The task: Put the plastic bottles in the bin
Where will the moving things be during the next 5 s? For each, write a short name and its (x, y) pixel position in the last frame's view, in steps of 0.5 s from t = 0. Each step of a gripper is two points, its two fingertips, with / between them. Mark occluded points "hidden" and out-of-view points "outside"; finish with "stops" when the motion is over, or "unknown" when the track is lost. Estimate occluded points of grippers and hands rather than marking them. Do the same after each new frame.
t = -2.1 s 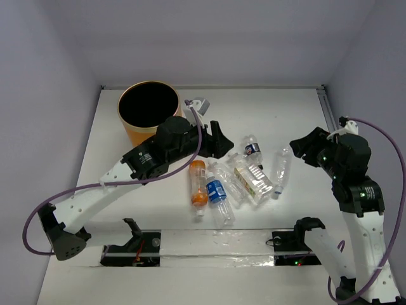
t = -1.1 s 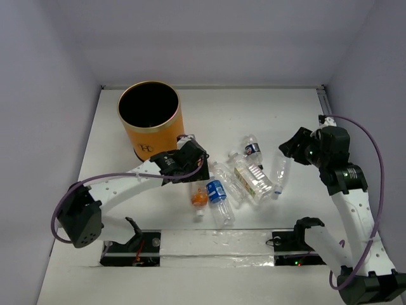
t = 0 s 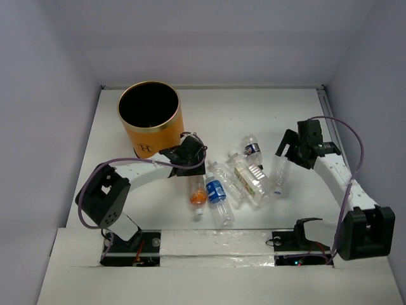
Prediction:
orange-label plastic bottle: (197, 186) (190, 154) (181, 103) (146, 88) (145, 103) (157, 121) (154, 122) stops
clear bottle with blue-white cap: (280, 172) (283, 165) (288, 157) (284, 125) (235, 94) (177, 75) (162, 91) hidden hidden hidden hidden
blue-label water bottle: (219, 200) (219, 200) (219, 200) (219, 200) (219, 200) (219, 200) (219, 200) (219, 200) (219, 200) (217, 199) (212, 195)
left gripper: (188, 175)/(204, 173) (183, 147)/(195, 139) (178, 101)/(183, 85) (138, 83)/(147, 76) (132, 88)/(126, 73) (143, 103)/(117, 82) (167, 143)/(143, 129) (206, 175)/(193, 151) (213, 190)/(217, 173) (206, 194)/(224, 192) (203, 193)/(221, 193)
right gripper: (277, 154)/(289, 159) (277, 151)/(291, 156) (281, 143)/(294, 150) (276, 116)/(292, 129) (227, 85)/(244, 99) (168, 64)/(185, 74) (158, 79)/(175, 87) (200, 98)/(208, 109) (245, 137)/(255, 143) (248, 149)/(262, 150) (244, 148)/(260, 148)

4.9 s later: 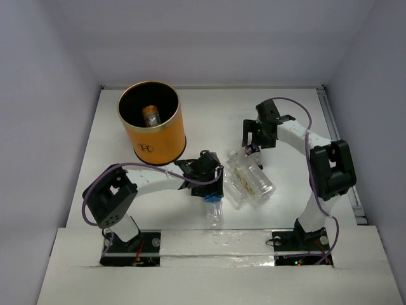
blue-label water bottle: (213, 199) (204, 174) (165, 84) (148, 95) (150, 100) stops
small bottle with black cap: (253, 151) (254, 146) (259, 119) (231, 95) (176, 74) (160, 105) (163, 119) stops
clear unlabelled bottle with white cap: (231, 184) (225, 186) (213, 189) (215, 189) (226, 187) (227, 187) (229, 187) (230, 187) (228, 187) (227, 187) (218, 178)
left gripper: (204, 196)/(223, 196) (196, 175)/(213, 173) (162, 88)/(174, 79) (139, 83)/(154, 77) (141, 108)/(118, 87) (156, 117)/(142, 97) (188, 137)/(174, 126) (218, 179)/(215, 168) (218, 187)/(232, 181) (219, 184)/(234, 175) (211, 180)/(226, 174)
right gripper: (244, 146)/(260, 147) (246, 147)/(260, 147) (250, 117)/(264, 122) (221, 92)/(235, 98) (166, 71)/(181, 78) (151, 87)/(168, 94) (194, 90)/(206, 104) (249, 166)/(260, 176) (245, 172)/(266, 180) (242, 175)/(262, 180) (239, 163)/(255, 161)

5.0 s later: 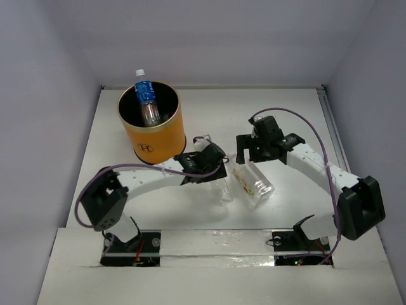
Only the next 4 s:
clear unlabelled bottle with white cap: (218, 179) (189, 128) (138, 83) (139, 105) (141, 112) stops
large bottle with fruit label: (251, 179) (251, 179) (246, 175) (228, 135) (191, 61) (158, 80) (162, 94) stops
left gripper: (211, 180)/(226, 175) (186, 132)/(198, 123) (135, 87)/(148, 79) (119, 99)/(111, 81) (137, 75)/(94, 84) (144, 97)/(117, 71) (147, 100)/(121, 73) (145, 102)/(117, 77) (138, 122)/(101, 97)
right gripper: (239, 163)/(255, 161) (239, 170)/(254, 165) (233, 170)/(250, 164) (217, 129)/(239, 130) (187, 56)/(207, 64) (151, 72)/(173, 79) (153, 95)/(173, 102) (173, 76)/(195, 92) (280, 119)/(297, 150)

